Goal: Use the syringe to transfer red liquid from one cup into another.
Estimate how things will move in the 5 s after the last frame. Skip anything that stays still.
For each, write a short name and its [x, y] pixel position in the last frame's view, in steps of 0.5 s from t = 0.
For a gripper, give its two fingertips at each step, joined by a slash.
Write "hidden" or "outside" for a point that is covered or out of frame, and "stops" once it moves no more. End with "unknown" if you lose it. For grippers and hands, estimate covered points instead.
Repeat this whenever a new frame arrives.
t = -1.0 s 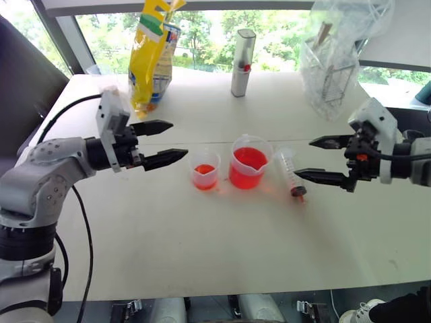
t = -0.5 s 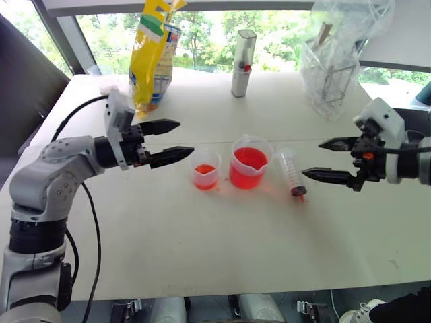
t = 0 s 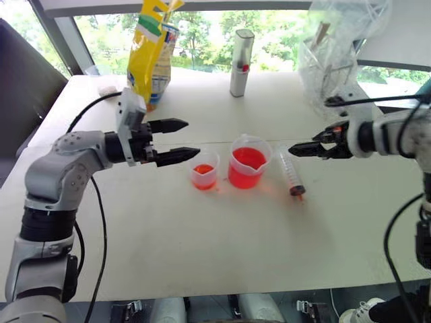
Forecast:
clear plastic syringe: [291, 172] [295, 173] [298, 138] [303, 97] [283, 98] [264, 117] [249, 130] stops
left gripper: [189, 124]/[201, 150] [191, 130]/[204, 156] [194, 116]/[207, 142] [197, 100]/[209, 126] [215, 88]/[227, 114] [233, 85]/[244, 110] [251, 88]/[258, 101] [253, 92]/[258, 97] [256, 89]/[259, 93] [256, 86]/[259, 90] [256, 84]/[259, 88]
right gripper: [288, 150]/[312, 139] [282, 170]/[296, 163] [284, 140]/[300, 133] [289, 98]/[306, 93] [269, 96]/[291, 92] [252, 115]/[274, 110] [238, 129]/[259, 123] stops

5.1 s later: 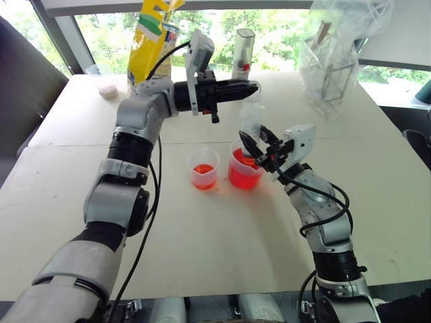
clear plastic syringe: [251, 129] [251, 126] [249, 124] [237, 121] [221, 124] [204, 127] [204, 127] [202, 128] [201, 121] [207, 100] [214, 79]
left gripper: [256, 83]/[259, 87] [248, 78]/[252, 84] [207, 62]/[222, 80] [192, 61]/[207, 78] [190, 65]/[205, 82] [188, 69]/[203, 85] [193, 76]/[202, 86] [195, 84]/[199, 88] [189, 92]/[195, 98] [181, 104]/[190, 115] [173, 116]/[186, 133]
right gripper: [239, 131]/[260, 125] [238, 129]/[260, 123] [237, 129]/[259, 122] [225, 126]/[247, 119] [209, 130]/[230, 121] [192, 133]/[213, 123] [192, 134]/[213, 123] [190, 133]/[211, 123] [189, 124]/[211, 114] [194, 104]/[217, 95] [200, 83]/[224, 76]

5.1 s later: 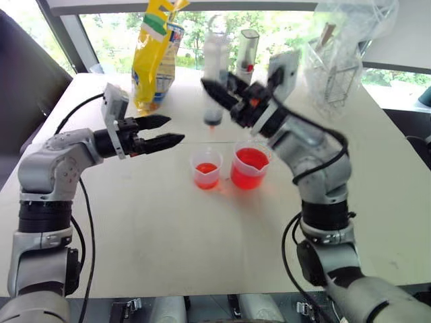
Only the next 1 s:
clear plastic syringe: [215, 75] [273, 114] [302, 159]
left gripper: [171, 118]/[185, 136] [184, 127]/[198, 149] [191, 135]/[205, 157]
right gripper: [201, 79]/[225, 72] [259, 110]/[278, 104] [288, 153]/[302, 146]

